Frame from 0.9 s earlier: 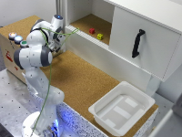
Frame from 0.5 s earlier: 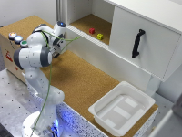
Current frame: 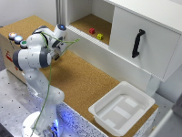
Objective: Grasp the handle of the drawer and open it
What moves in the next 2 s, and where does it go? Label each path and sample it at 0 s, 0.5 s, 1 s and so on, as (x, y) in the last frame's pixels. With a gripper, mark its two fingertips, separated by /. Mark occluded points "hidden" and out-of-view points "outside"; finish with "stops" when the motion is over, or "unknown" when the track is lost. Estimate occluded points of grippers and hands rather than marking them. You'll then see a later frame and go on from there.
wooden drawer with black handle: (44, 53) (44, 53) (44, 53) (46, 55) (49, 58)
gripper: (57, 53)/(51, 47) (56, 53)/(52, 48) (55, 51)/(53, 49) (59, 54)/(57, 52) (64, 58)/(63, 55)

